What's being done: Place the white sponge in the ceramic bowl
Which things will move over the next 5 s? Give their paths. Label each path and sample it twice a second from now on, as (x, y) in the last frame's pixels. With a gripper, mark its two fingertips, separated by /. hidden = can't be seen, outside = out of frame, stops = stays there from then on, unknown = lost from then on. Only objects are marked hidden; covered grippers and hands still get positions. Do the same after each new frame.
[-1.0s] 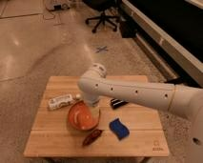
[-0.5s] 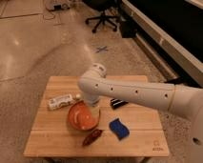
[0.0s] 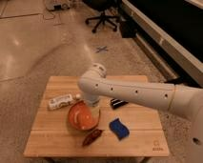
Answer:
blue sponge: (119, 129) (119, 129) (119, 129) (119, 129) (119, 129) (119, 129) (119, 129) (119, 129) (119, 127) (113, 120) (103, 112)
robot's right gripper: (83, 98)/(96, 117) (83, 98)/(96, 117) (84, 98)/(96, 117) (105, 100)/(113, 120) (115, 106)/(118, 128) (120, 114)/(121, 135) (122, 119)/(119, 141) (122, 124)/(119, 139) (121, 128)/(120, 130) (117, 121)/(117, 122) (106, 112)/(106, 114)

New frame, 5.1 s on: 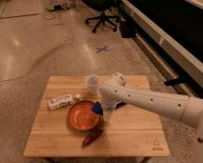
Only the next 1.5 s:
blue sponge: (101, 110) (87, 109) (84, 110) (87, 113)
robot's right gripper: (103, 111)/(104, 113) (86, 104)/(90, 116) (81, 101)/(90, 119) (85, 100)/(93, 118)

